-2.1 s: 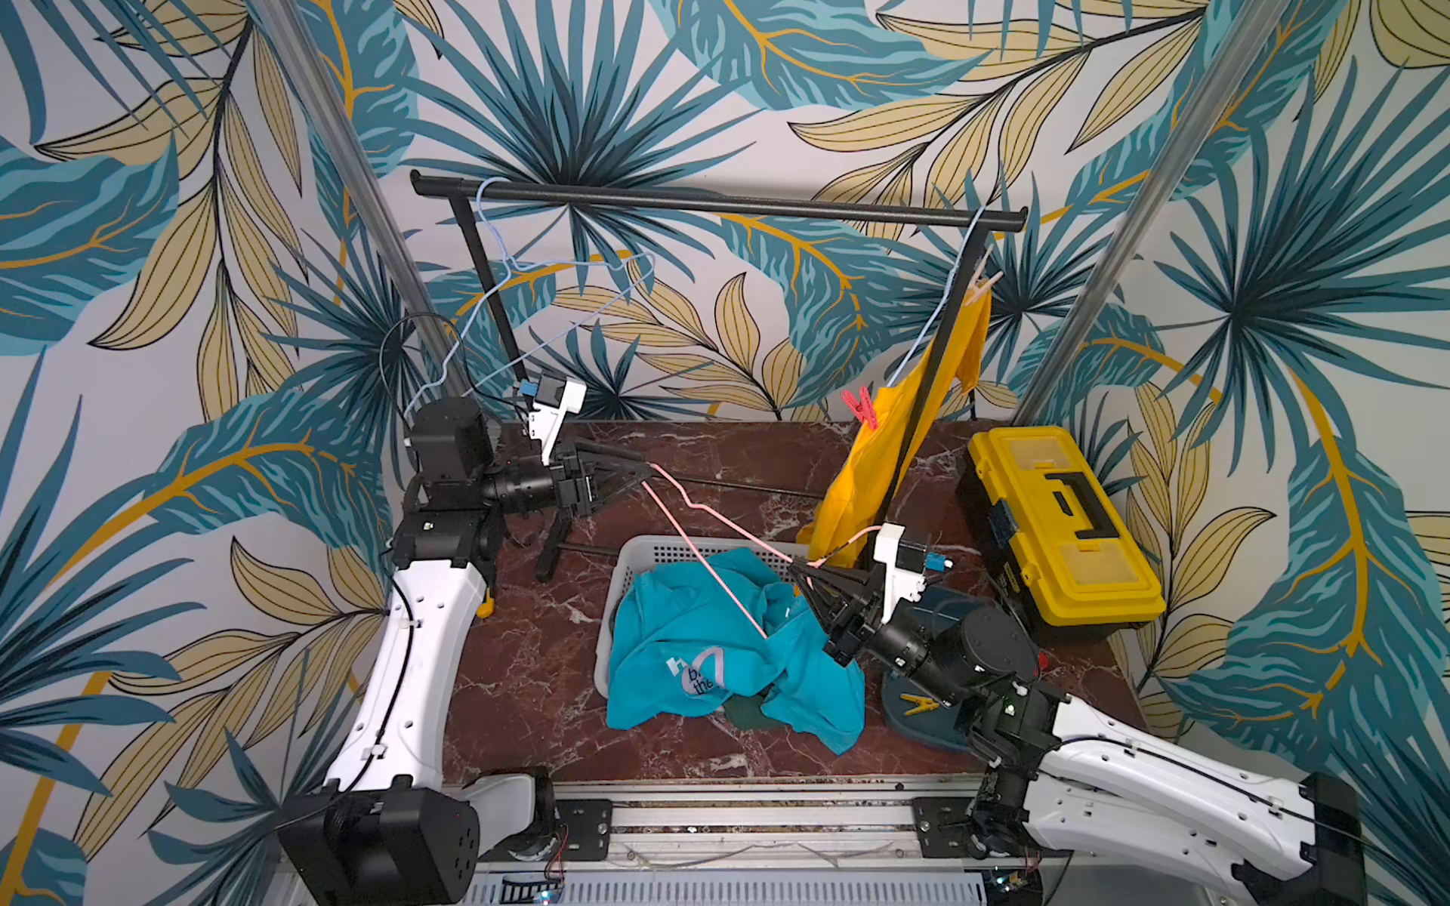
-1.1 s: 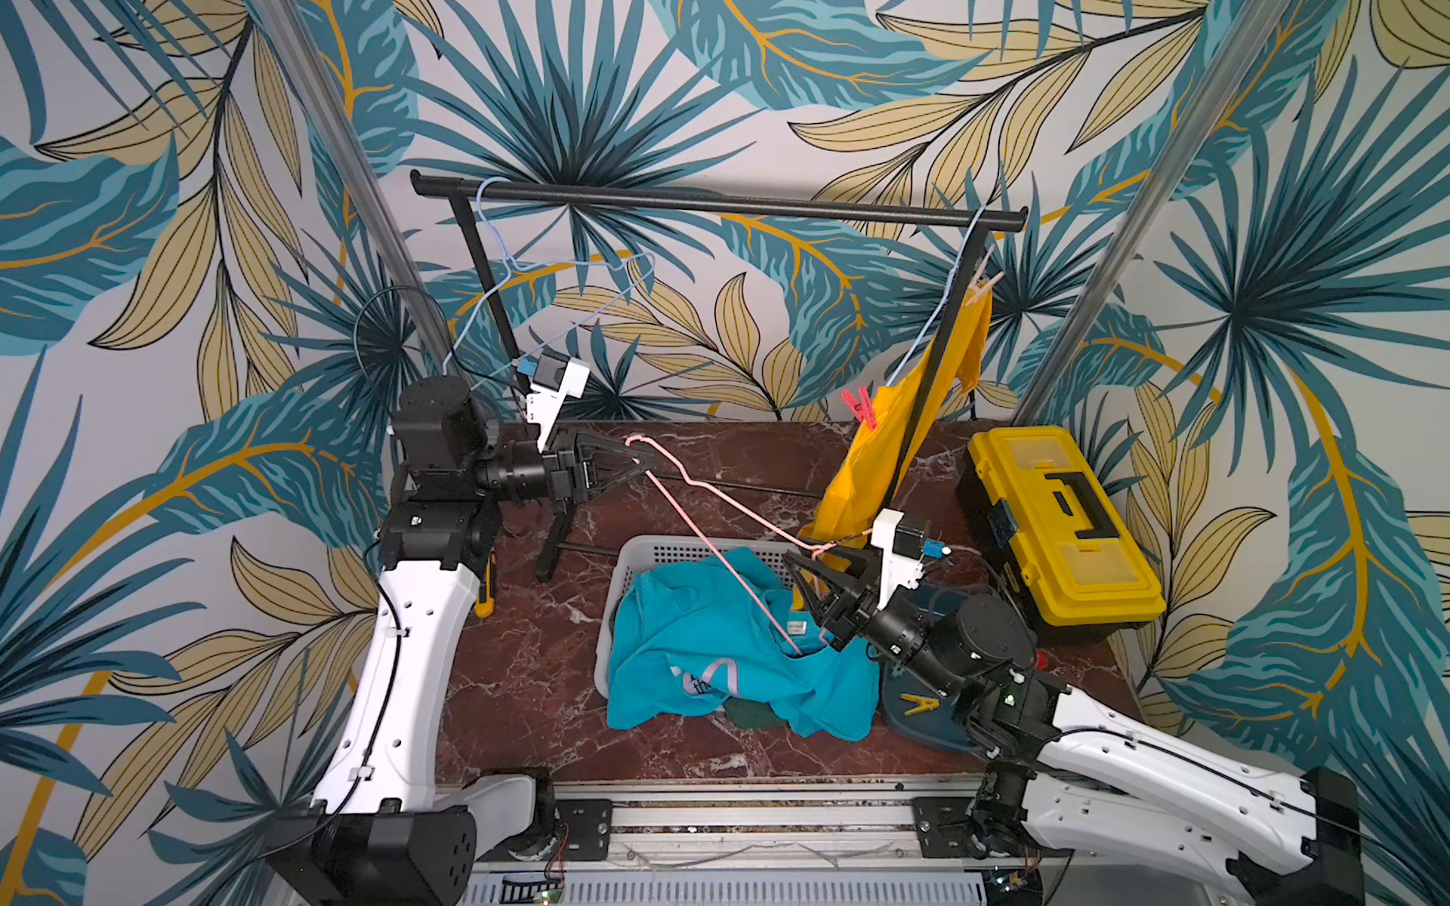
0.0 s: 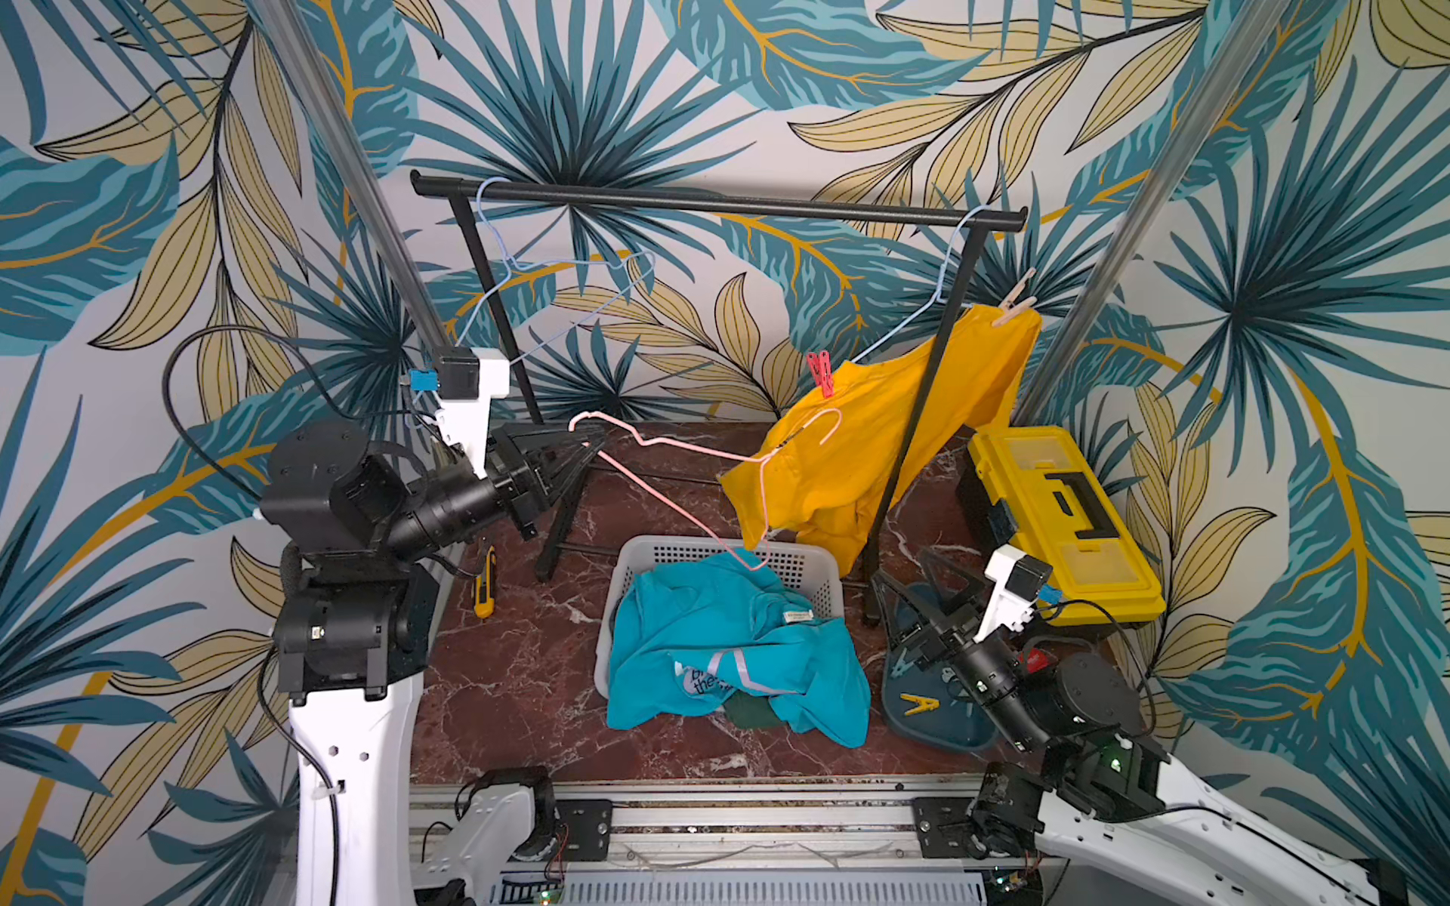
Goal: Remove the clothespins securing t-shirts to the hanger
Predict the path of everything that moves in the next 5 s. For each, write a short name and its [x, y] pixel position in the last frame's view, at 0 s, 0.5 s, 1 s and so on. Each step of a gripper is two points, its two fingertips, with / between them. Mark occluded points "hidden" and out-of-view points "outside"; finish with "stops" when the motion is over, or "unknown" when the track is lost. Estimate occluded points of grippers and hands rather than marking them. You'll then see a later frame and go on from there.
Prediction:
pink wire hanger: [707, 469] [707, 426] [636, 339] [607, 303] [607, 307] [609, 311] [640, 315] [650, 321] [650, 327] stops
red clothespin: [820, 371] [854, 403] [846, 397] [837, 389] [832, 383] [828, 379] [843, 396] stops
pale pink clothespin: [1015, 310] [988, 283] [993, 290] [992, 290] [983, 283] [975, 277] [986, 287] stops
robot's left gripper: [600, 432]/[601, 433] [577, 387]/[578, 389] [512, 327]/[514, 328] [486, 264]/[488, 264] [447, 259]/[449, 259] [496, 390]/[528, 387] [520, 472]/[578, 465] [612, 543]/[662, 538] [646, 571]/[696, 563] [635, 546]/[684, 535] [628, 528]/[679, 519]
robot's right gripper: [876, 574]/[919, 551] [874, 574]/[919, 554] [867, 576]/[913, 558] [855, 580]/[901, 562] [855, 580]/[901, 562] [853, 581]/[900, 564] [817, 612]/[867, 597] [800, 659]/[838, 649] [767, 651]/[794, 642] [700, 621]/[722, 611] [688, 620]/[716, 608]

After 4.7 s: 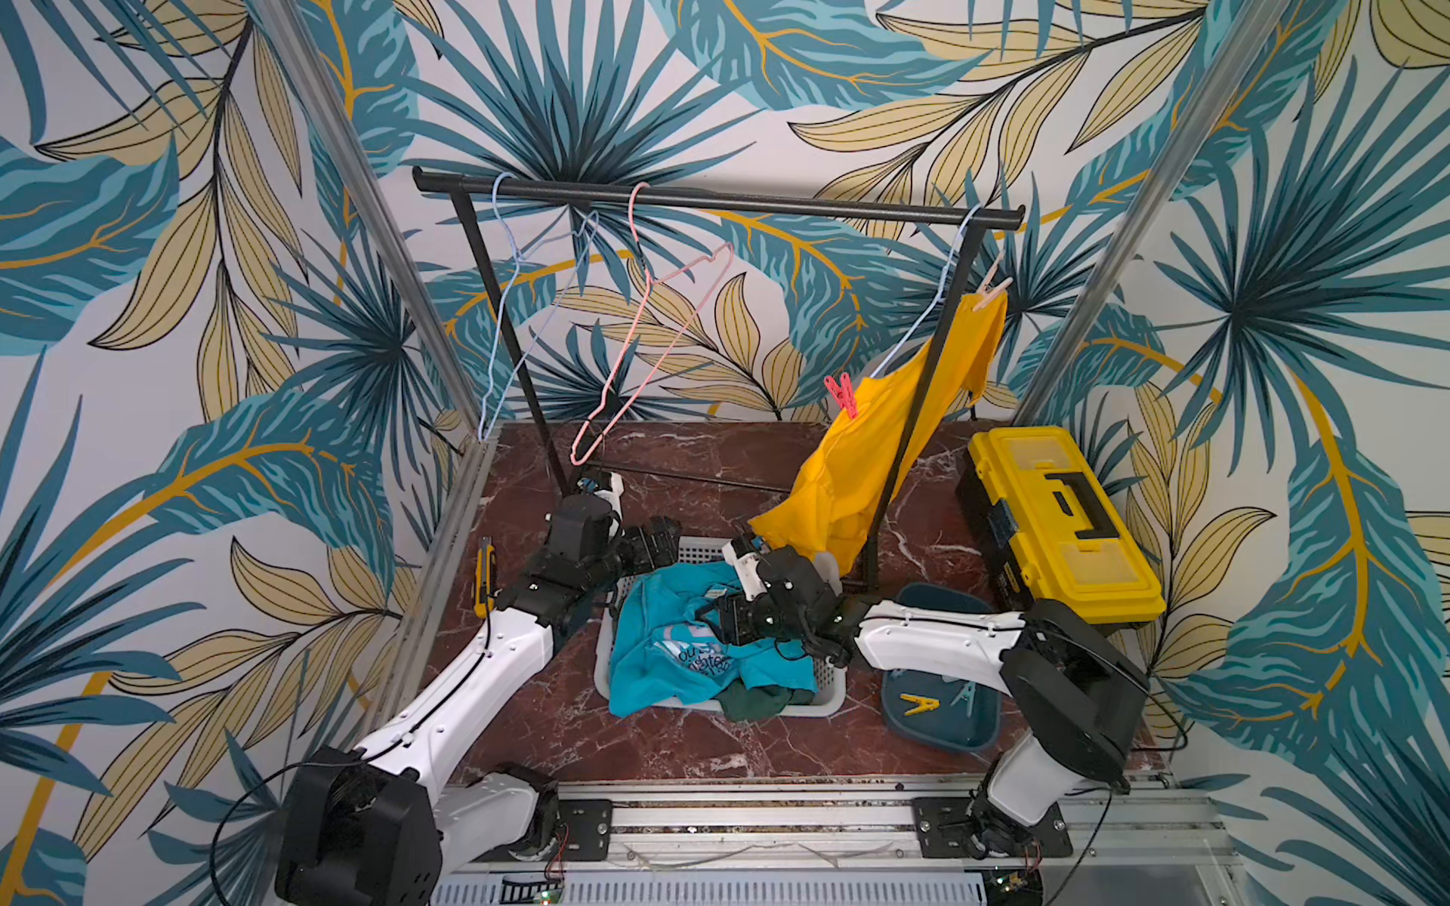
yellow t-shirt: [879, 446] [879, 447] [879, 448] [879, 448] [877, 448] [879, 448] [879, 448] [879, 448] [879, 441] [876, 433] [855, 428]
light blue wire hanger: [931, 333] [931, 333] [931, 333] [931, 333] [931, 333] [931, 333] [932, 333] [934, 333] [932, 329] [930, 314] [906, 301]
red clothespin: [843, 394] [843, 395] [843, 396] [843, 396] [846, 398] [849, 400] [849, 399] [847, 396] [840, 389] [838, 370] [816, 355]
robot's left gripper: [630, 537]/[679, 525] [636, 518]/[686, 513] [681, 510]/[735, 518] [732, 474]/[791, 494] [758, 431]/[817, 456] [768, 425]/[827, 451] [800, 420]/[859, 448] [826, 433]/[859, 451] [835, 432]/[836, 433] [837, 415]/[838, 415] [826, 386]/[827, 387]
robot's right gripper: [699, 615]/[720, 607] [688, 608]/[726, 587] [758, 602]/[792, 571] [865, 607]/[909, 584] [907, 595]/[965, 583] [875, 599]/[934, 584] [861, 603]/[917, 585] stops

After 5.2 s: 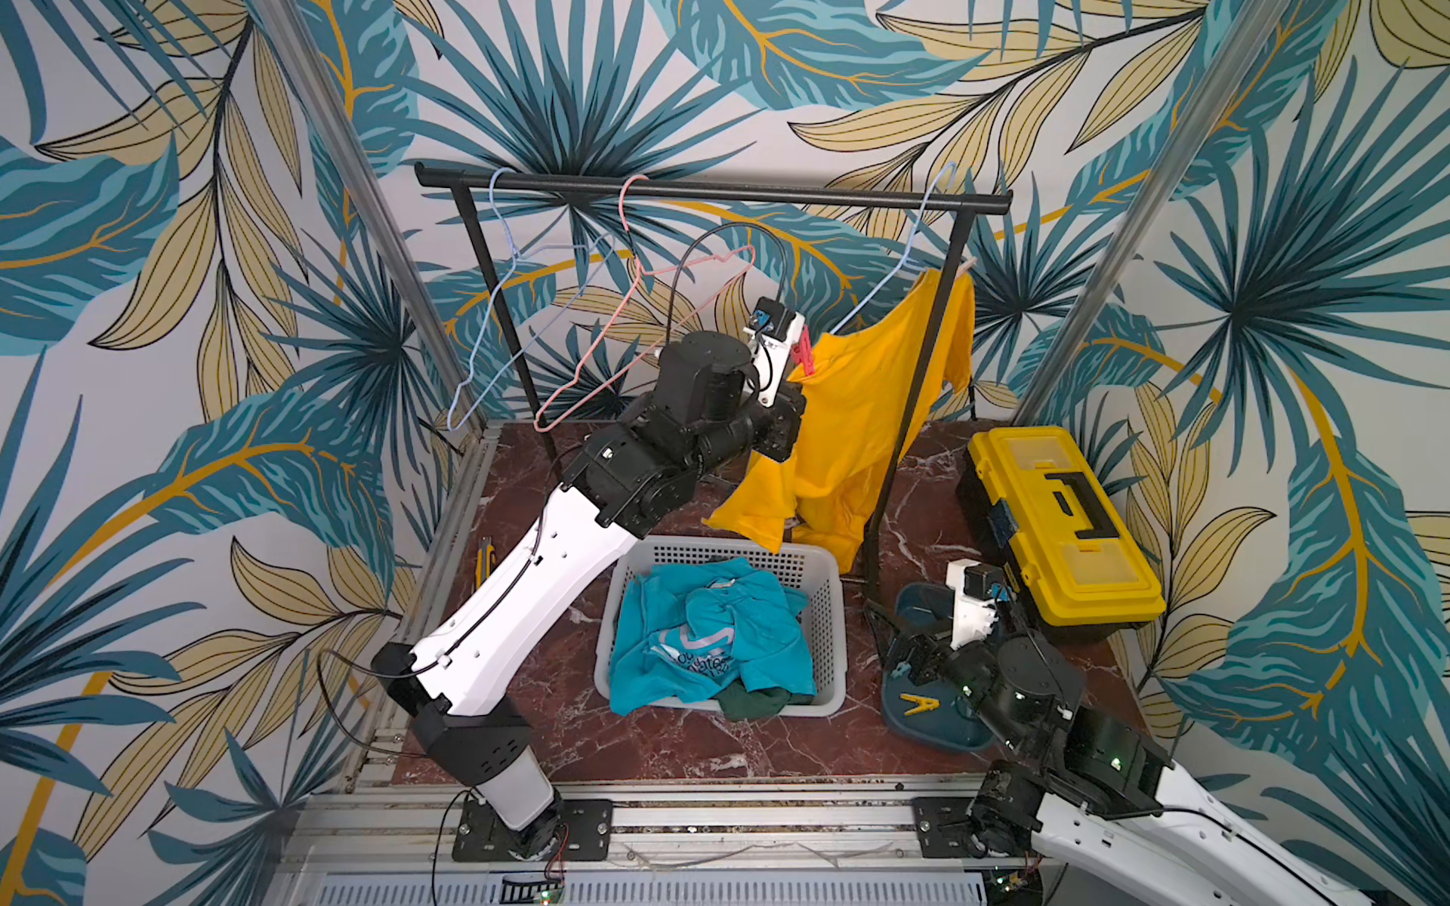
yellow t-shirt: [843, 426] [805, 428] [766, 430] [740, 437] [711, 419] [673, 408] [703, 492] [712, 590] [721, 613] [721, 632] [721, 636]
light blue wire hanger: [893, 297] [850, 299] [808, 301] [771, 310] [709, 269] [650, 226] [700, 334] [767, 475] [785, 525] [795, 544] [794, 545]
red clothespin: [802, 351] [756, 363] [711, 374] [642, 407] [552, 406] [451, 405] [509, 463] [626, 541] [667, 567] [687, 573] [693, 578]
pale pink clothespin: [958, 267] [921, 264] [884, 261] [873, 263] [852, 205] [836, 129] [868, 269] [874, 457] [866, 507] hidden hidden
robot's left gripper: [796, 389]/[797, 389] [756, 391]/[757, 391] [709, 408]/[710, 408] [658, 448]/[659, 448] [586, 449]/[587, 450] [510, 451]/[511, 452] [544, 499]/[544, 500] [626, 576]/[627, 577] [664, 600]/[664, 600] [681, 606]/[681, 606] [686, 608]/[687, 609]
robot's right gripper: [867, 604]/[920, 588] [867, 604]/[919, 589] [859, 604]/[912, 590] [850, 601]/[903, 587] [845, 598]/[899, 586] [849, 590]/[902, 583] [844, 592]/[895, 584] [867, 568]/[919, 553] [815, 544]/[864, 516] [778, 512]/[823, 488] [783, 490]/[806, 480]

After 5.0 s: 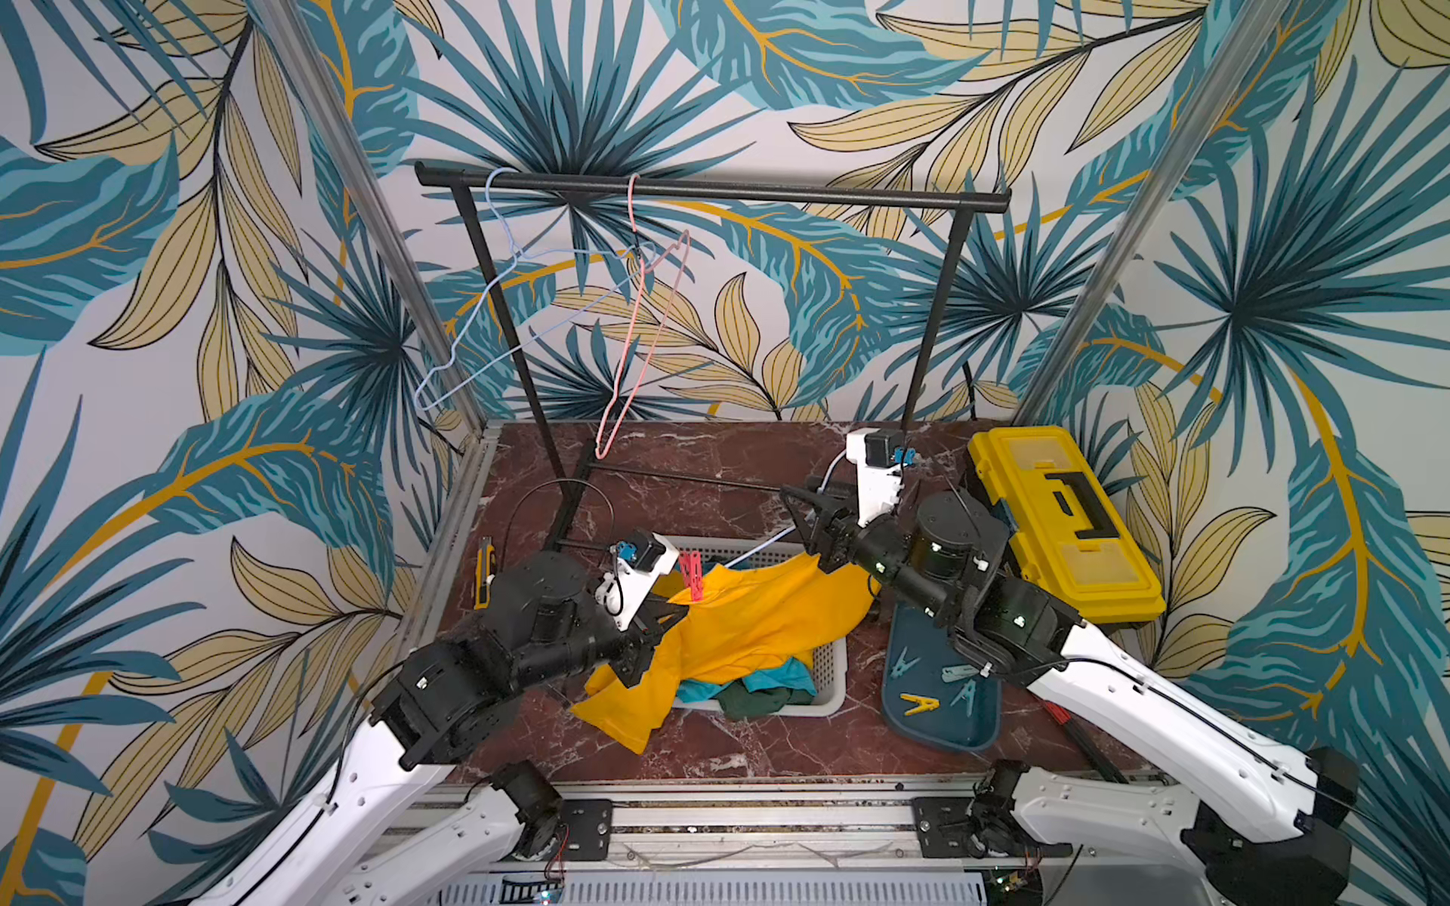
light blue wire hanger: [793, 546] [800, 541] [800, 543] [802, 550] [804, 557] [808, 559] [809, 559] [806, 558] [796, 553] [766, 525] [762, 523]
red clothespin: [693, 578] [693, 578] [694, 578] [697, 580] [700, 582] [704, 586] [705, 587] [701, 585] [690, 580] [646, 548] [650, 544]
robot's left gripper: [686, 608]/[687, 609] [687, 609]/[687, 610] [688, 609]/[689, 610] [667, 574]/[715, 621] [677, 533]/[727, 551] [684, 558]/[726, 559] [705, 570]/[732, 567] [708, 576]/[721, 575] [703, 570]/[711, 570] [656, 528]/[665, 529] [663, 525]/[671, 526]
robot's right gripper: [783, 490]/[806, 480] [819, 481]/[837, 474] [809, 482]/[811, 481] [813, 493]/[815, 492] [818, 499]/[820, 498] [824, 500]/[825, 499] [825, 501]/[826, 501] [825, 501]/[827, 501] [804, 503]/[806, 503] [770, 475]/[771, 474] [762, 477]/[764, 476]

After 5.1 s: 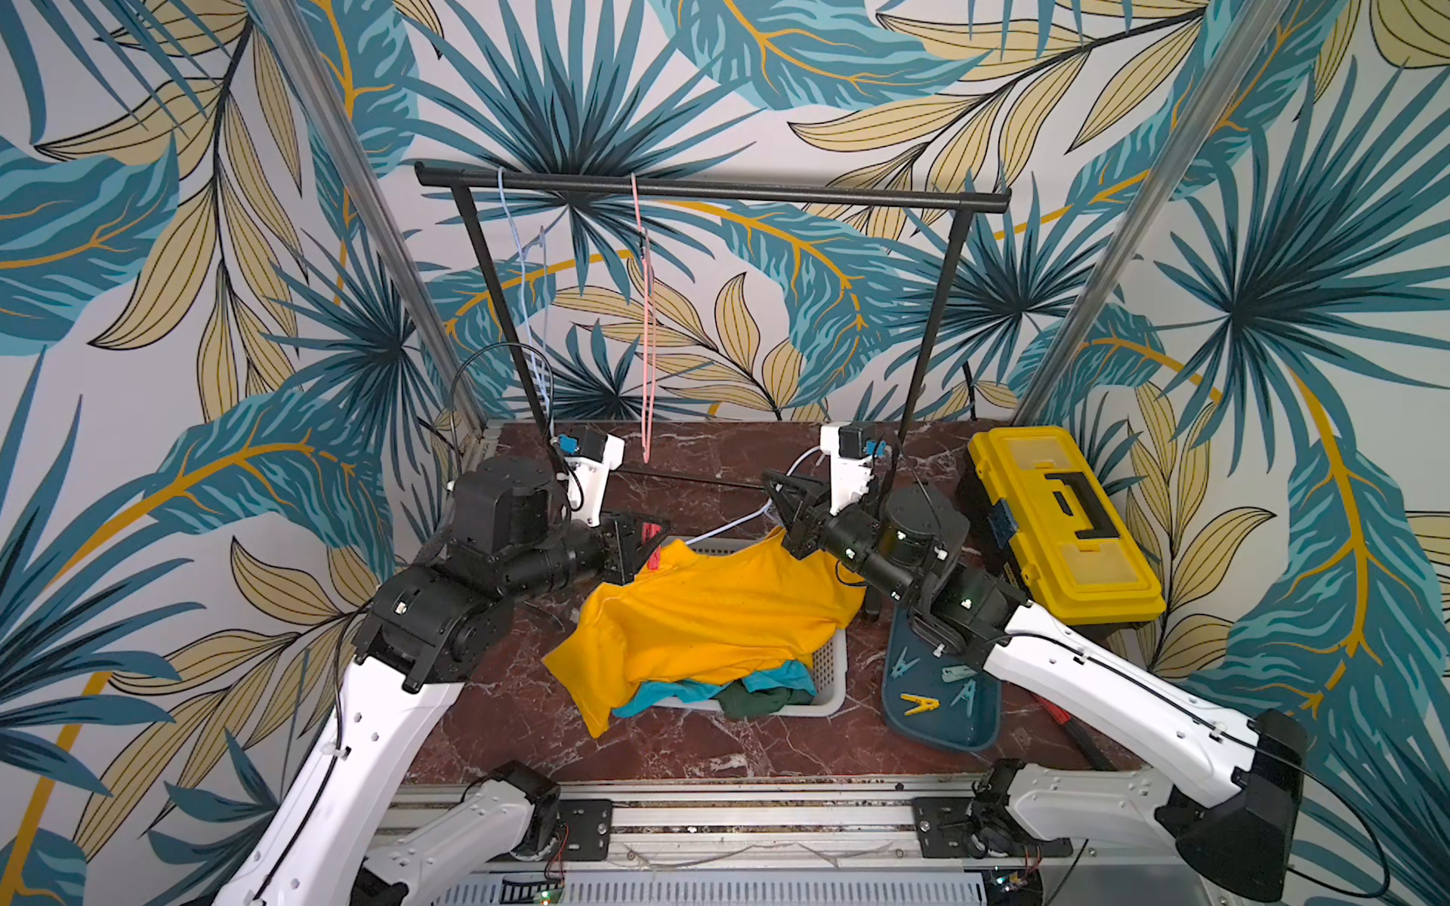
yellow t-shirt: [705, 621] [705, 635] [704, 649] [703, 662] [710, 673] [726, 677] [733, 678] stops
light blue wire hanger: [761, 523] [761, 557] [765, 586] [770, 615] [777, 641] [784, 655] stops
red clothespin: [650, 544] [680, 552] [674, 575] [665, 598] [659, 614] stops
robot's left gripper: [664, 524]/[673, 525] [681, 511]/[699, 512] [667, 503]/[691, 505] [641, 493]/[688, 489] [648, 509]/[695, 506] [645, 483]/[692, 477] [648, 463]/[692, 443] [636, 527]/[683, 509] [614, 586]/[655, 585] [640, 589]/[668, 601] [638, 594]/[664, 606]
robot's right gripper: [762, 477]/[764, 477] [749, 506]/[751, 505] [748, 519]/[749, 518] [785, 586]/[786, 585] [760, 598]/[761, 597] [759, 596]/[760, 595] [753, 607]/[754, 607] [755, 628]/[756, 628] stops

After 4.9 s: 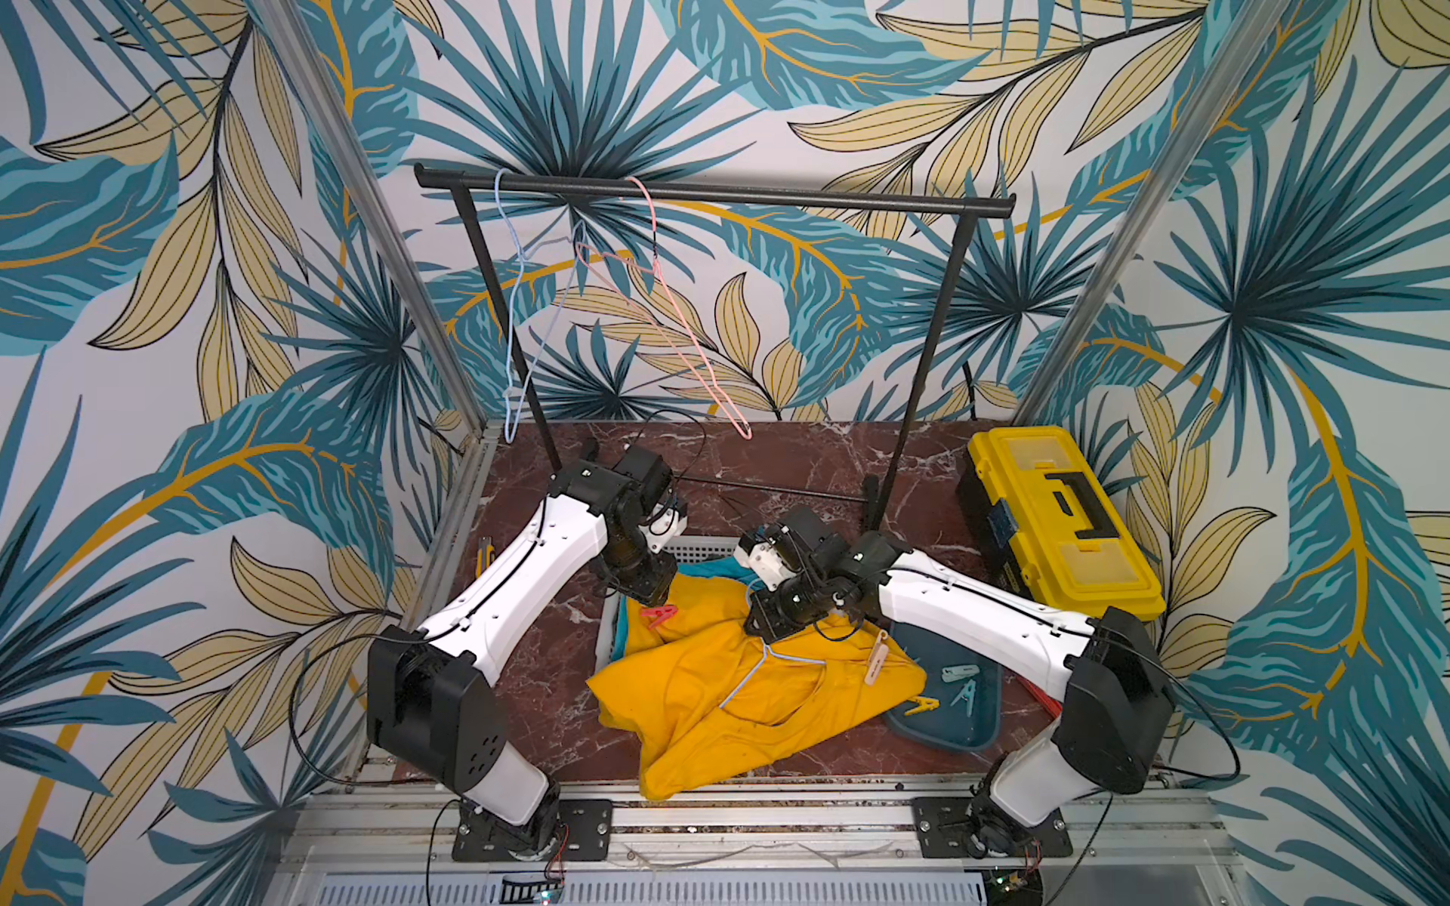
yellow t-shirt: [739, 684] [739, 684] [739, 684] [738, 683] [731, 674] [718, 659] stops
light blue wire hanger: [784, 664] [784, 664] [784, 664] [782, 661] [767, 644] [727, 605] stops
red clothespin: [659, 614] [659, 614] [659, 614] [659, 614] hidden hidden hidden hidden hidden [896, 596] [963, 630]
pale pink clothespin: [874, 661] [874, 661] [874, 661] [873, 659] [858, 637] [811, 584] [811, 587] hidden hidden hidden hidden
robot's left gripper: [639, 591]/[665, 603] [642, 601]/[662, 610] [639, 615]/[655, 623] [647, 619]/[652, 622] [653, 585]/[654, 585] [627, 561]/[628, 561] [662, 567]/[662, 567] [695, 635]/[695, 635] [781, 620]/[782, 620] [877, 602]/[877, 603] [951, 639]/[951, 640]
robot's right gripper: [748, 628]/[749, 628] [747, 629]/[749, 628] [746, 629]/[748, 628] [746, 629]/[747, 628] [726, 593]/[727, 592] [687, 569]/[688, 569] [687, 563]/[706, 555] [767, 578]/[802, 570] [851, 547]/[910, 549] [992, 519]/[1060, 543] [1075, 550]/[1138, 581]

